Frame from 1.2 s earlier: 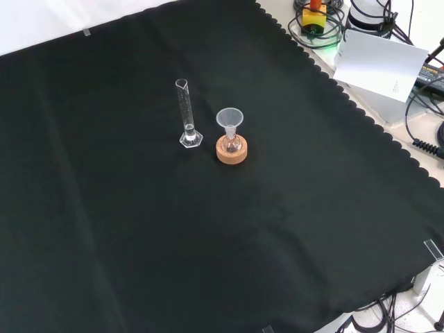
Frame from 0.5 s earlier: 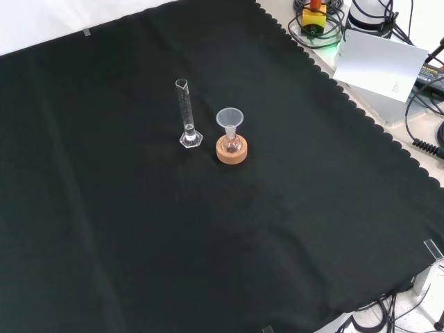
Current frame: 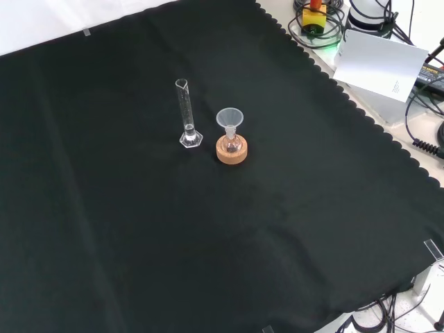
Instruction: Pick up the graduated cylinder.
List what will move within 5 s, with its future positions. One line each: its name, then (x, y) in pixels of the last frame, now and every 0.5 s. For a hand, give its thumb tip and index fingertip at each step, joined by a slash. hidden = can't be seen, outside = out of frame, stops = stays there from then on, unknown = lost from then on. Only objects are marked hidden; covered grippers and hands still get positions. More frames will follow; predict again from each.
white and black robot hand: outside outside (198, 14)/(157, 3) (201, 48)/(159, 40) (205, 69)/(162, 63) (208, 81)/(166, 77) (212, 92)/(170, 90) (211, 100)/(169, 100) (208, 104)/(167, 105) (206, 107)/(165, 108) (203, 111)/(165, 111)

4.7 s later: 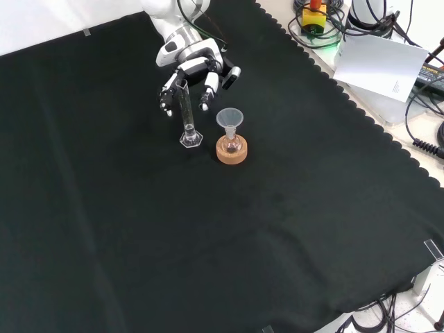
clear graduated cylinder: (187, 115) (187, 115) (187, 115) (187, 115) (187, 115) (188, 115) (189, 114) (189, 109) (187, 101) (188, 99) (189, 98)
white and black robot hand: (204, 108)/(164, 109) (202, 113)/(165, 113) (202, 117)/(166, 116) (202, 117)/(167, 118) (201, 118)/(169, 119) (201, 118)/(170, 119) (198, 118)/(175, 120) (196, 114)/(180, 116) (194, 109)/(177, 110) (197, 108)/(180, 109) (198, 107)/(182, 109)

